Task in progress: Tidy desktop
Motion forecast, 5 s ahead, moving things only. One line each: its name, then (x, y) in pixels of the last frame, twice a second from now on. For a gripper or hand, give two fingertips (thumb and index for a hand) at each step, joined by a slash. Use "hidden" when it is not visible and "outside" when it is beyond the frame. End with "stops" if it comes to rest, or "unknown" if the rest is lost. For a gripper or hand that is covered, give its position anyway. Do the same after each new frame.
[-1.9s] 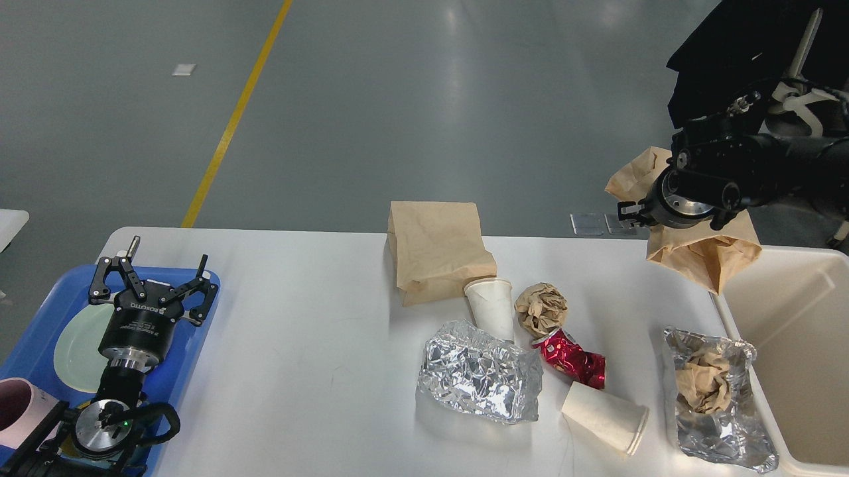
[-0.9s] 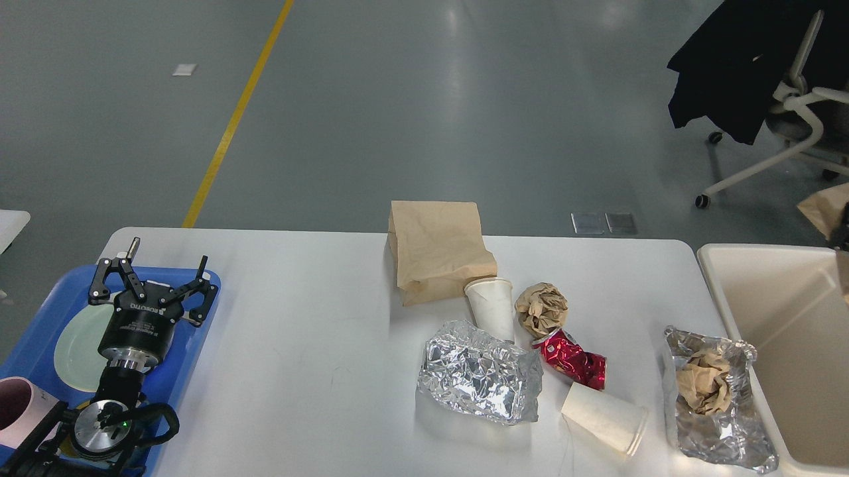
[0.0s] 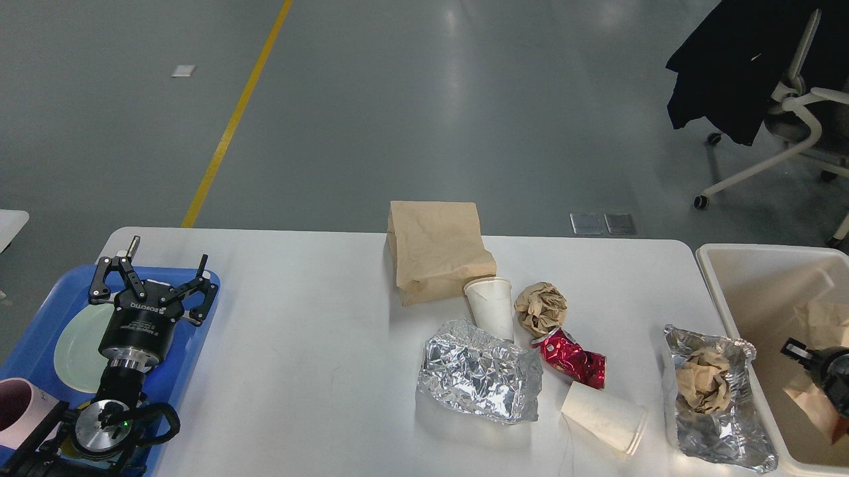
creased brown paper bag: (824, 368) (825, 380) (824, 391) (791, 385) (785, 376) stops
robot's right gripper: (813, 362)/(813, 362) (815, 396)/(815, 396) (794, 376)/outside (803, 378)/outside (842, 317)/outside (755, 214)/(837, 210) (649, 239)/(735, 222) (568, 200)/(641, 189) (430, 217)/(483, 234) (437, 243)/(457, 288) (439, 242)/(451, 283)

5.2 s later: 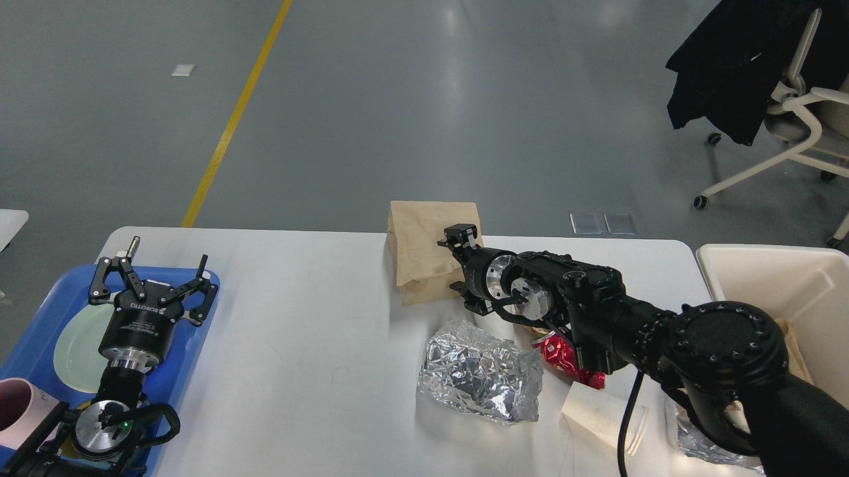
flat brown paper bag: (439, 250) (438, 250) (437, 250) (434, 247) (503, 214) (578, 179) (730, 250) (783, 262) (838, 363) (828, 386) (816, 411)
robot's right gripper: (438, 252)/(446, 277) (443, 254)/(450, 278) (451, 270)/(451, 270) (450, 267)/(450, 267) (481, 195)/(481, 195) (621, 163)/(621, 163) (786, 230)/(786, 230) outside outside outside (799, 409)/outside

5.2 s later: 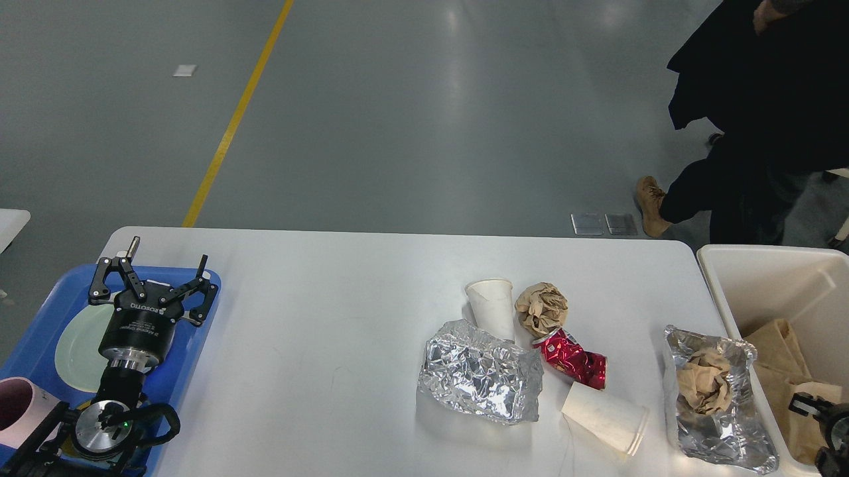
crumpled brown napkin: (704, 380) (704, 380) (704, 380) (704, 380) (704, 380) hidden hidden hidden hidden hidden (734, 374)
human hand: (756, 19)/(757, 32) outside outside outside outside outside outside outside (816, 13)/(812, 26) outside outside
robot's right gripper: (805, 396)/outside (824, 396)/outside (847, 340)/outside (749, 289)/(838, 281) (688, 296)/(772, 290) (684, 350)/(754, 357) (644, 387)/(702, 400) (641, 390)/(687, 402) (661, 402)/(662, 403) (654, 400)/(654, 400) (671, 383)/(671, 383)

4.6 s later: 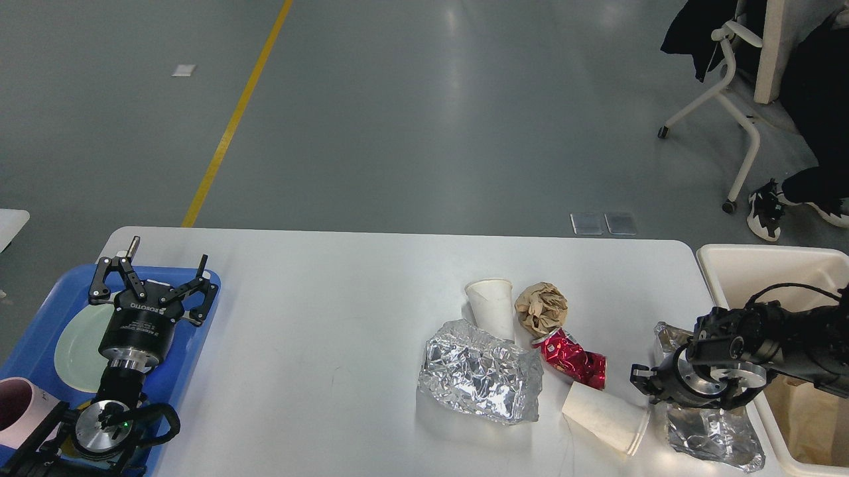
long aluminum foil wrapper: (707, 397) (729, 387) (803, 325) (822, 309) (835, 344) (825, 351) (796, 373) hidden hidden hidden hidden
crumpled brown napkin: hidden (734, 374) (826, 323) (838, 307) hidden hidden hidden hidden hidden hidden hidden
human hand: outside outside outside outside outside outside outside (836, 69)/(836, 90) (666, 68)/(660, 88) (567, 41)/(560, 58) (501, 39)/(498, 56)
robot's right gripper: (654, 399)/(654, 399) (683, 375)/(683, 375) (764, 310)/(764, 310) (815, 307)/(815, 307) (829, 360)/(829, 360) (798, 388)/(798, 388) (769, 380)/(834, 387) (771, 376)/(837, 383) (775, 312)/(844, 323) (736, 269)/(820, 260) (633, 279)/(719, 267)

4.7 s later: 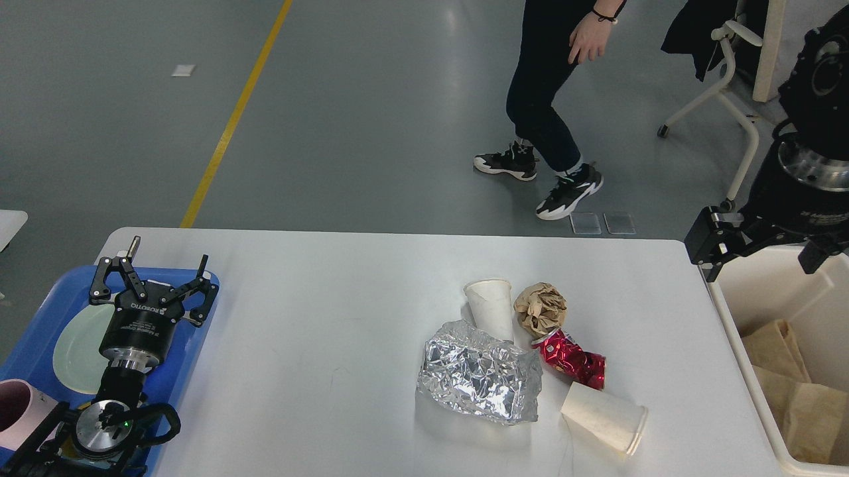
crumpled aluminum foil sheet: (480, 374) (480, 374) (480, 374) (480, 374) (480, 374) (480, 374) (481, 373) (487, 376) (516, 385) (588, 348) (677, 304)
human hand: (570, 44)/(569, 62) (470, 37)/(467, 54) (393, 37)/(390, 52) (448, 49)/(453, 66) (435, 25)/(439, 41) (424, 24)/(428, 39) (421, 31)/(425, 46) (423, 35)/(427, 48) stops
robot's right gripper: (715, 275)/(804, 266) (621, 286)/(703, 274) (507, 339)/(570, 329) (423, 406)/(461, 367) (434, 438)/(465, 394) (458, 428)/(474, 405) (464, 422)/(477, 405) (474, 415)/(474, 415) (478, 417)/(478, 417) (525, 352)/(525, 352) (624, 282)/(624, 282)

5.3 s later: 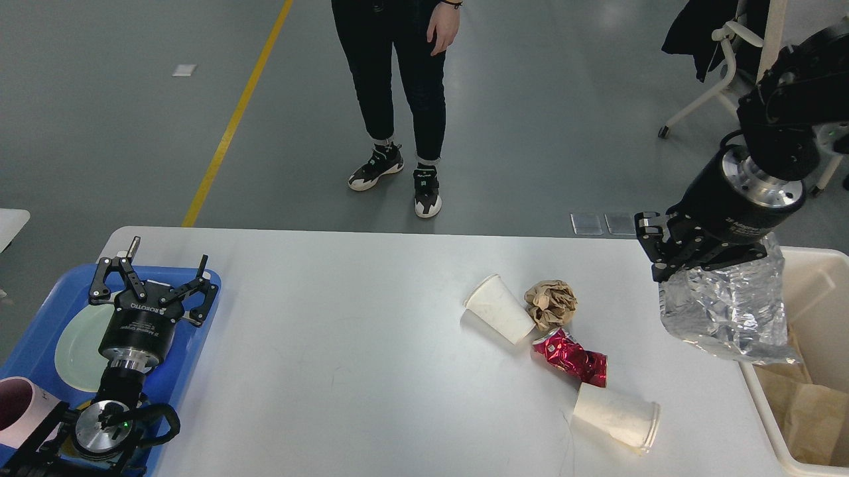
crumpled aluminum foil sheet: (726, 302) (826, 325) (827, 393) (821, 399) (819, 405) (817, 416) stops
human hand: (428, 41)/(431, 56) (431, 46)/(433, 60) (441, 49)/(444, 63) (459, 52)/(462, 67) (464, 51)/(468, 66) (456, 46)/(460, 60) (424, 35)/(429, 50) (392, 24)/(397, 39) (392, 22)/(397, 36) (401, 22)/(405, 37) (414, 16)/(419, 29)
robot's right gripper: (661, 276)/(661, 276) (841, 281)/(841, 281) (817, 364)/(817, 364) (795, 379)/(795, 379) (770, 361)/(826, 391) (808, 340)/outside (747, 289)/(823, 294) (693, 318)/(778, 303) (643, 312)/(722, 298) (630, 352)/(686, 316) (608, 427)/(628, 370)

